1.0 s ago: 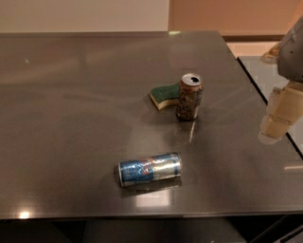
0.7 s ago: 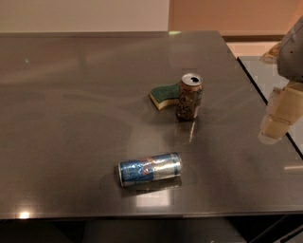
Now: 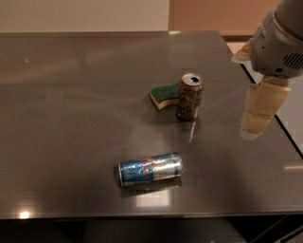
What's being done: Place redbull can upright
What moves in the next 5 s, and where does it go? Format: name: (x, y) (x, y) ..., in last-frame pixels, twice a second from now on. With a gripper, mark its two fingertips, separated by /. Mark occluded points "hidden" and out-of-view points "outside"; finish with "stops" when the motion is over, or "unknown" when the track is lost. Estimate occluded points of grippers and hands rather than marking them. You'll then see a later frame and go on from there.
blue and silver Red Bull can: (150, 169) (150, 169) (150, 169) (150, 169) (150, 169) (150, 169) (150, 169) (150, 169) (150, 169) (151, 160) (152, 145)
robot gripper: (249, 136)/(235, 59) (222, 145)/(202, 68) (196, 162)/(175, 82) (183, 177)/(164, 97) (169, 192)/(153, 112) (158, 204)/(143, 124) (151, 210)/(136, 132) (146, 204)/(134, 143) (140, 184)/(136, 163) (140, 172)/(137, 152) (141, 155)/(136, 135)

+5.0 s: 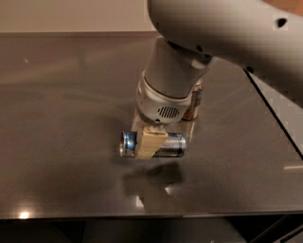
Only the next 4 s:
blue and silver Red Bull can: (152, 145) (141, 123) (131, 112) (130, 116) (134, 122) (138, 125) (140, 129) (141, 130) (143, 130)
robot gripper: (141, 155)/(136, 135) (128, 132)/(125, 112) (117, 119)/(117, 98) (118, 119)/(121, 98) (124, 123)/(127, 103) (130, 127)/(134, 107) (134, 131)/(139, 112) (136, 132)/(141, 113) (137, 131)/(143, 112)

